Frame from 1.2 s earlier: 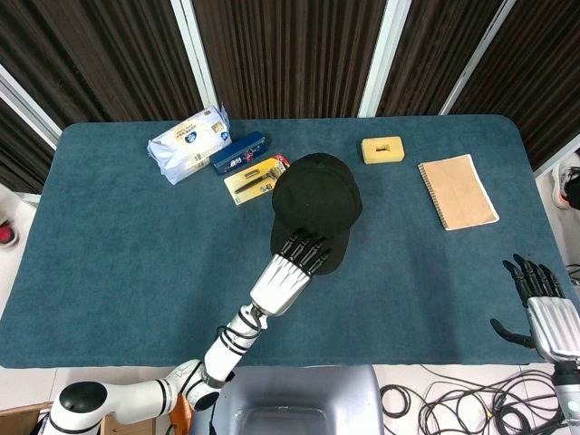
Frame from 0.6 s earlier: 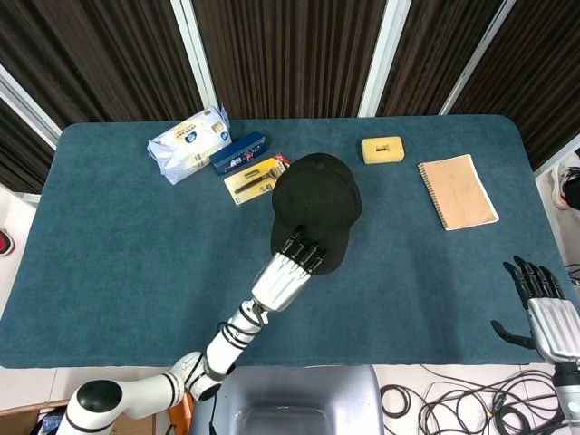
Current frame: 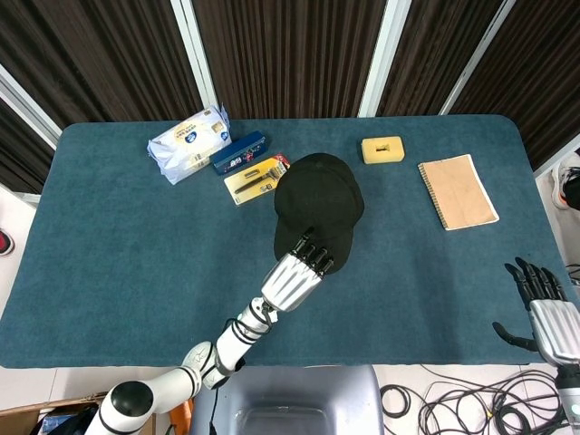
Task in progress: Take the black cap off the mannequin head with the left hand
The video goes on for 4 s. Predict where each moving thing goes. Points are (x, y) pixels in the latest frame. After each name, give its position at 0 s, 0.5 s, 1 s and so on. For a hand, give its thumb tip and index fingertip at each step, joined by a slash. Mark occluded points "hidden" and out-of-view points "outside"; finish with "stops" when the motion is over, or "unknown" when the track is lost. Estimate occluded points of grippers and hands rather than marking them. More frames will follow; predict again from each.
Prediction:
black cap: (318, 212) (314, 207) (316, 206) (284, 168) (226, 170) (195, 226) (195, 251) (197, 269) (197, 269)
left robot hand: (319, 254)/(333, 260) (314, 247)/(327, 254) (310, 243)/(324, 253) (276, 216)/(292, 225) (228, 214)/(242, 222) (204, 256)/(216, 254) (194, 303)/(214, 271) (149, 342)/(164, 287) (110, 338)/(107, 276)
right robot hand: (493, 323)/(505, 264) (494, 324)/(507, 264) (493, 324)/(505, 265) (489, 324)/(500, 266) (487, 325)/(496, 266) stops

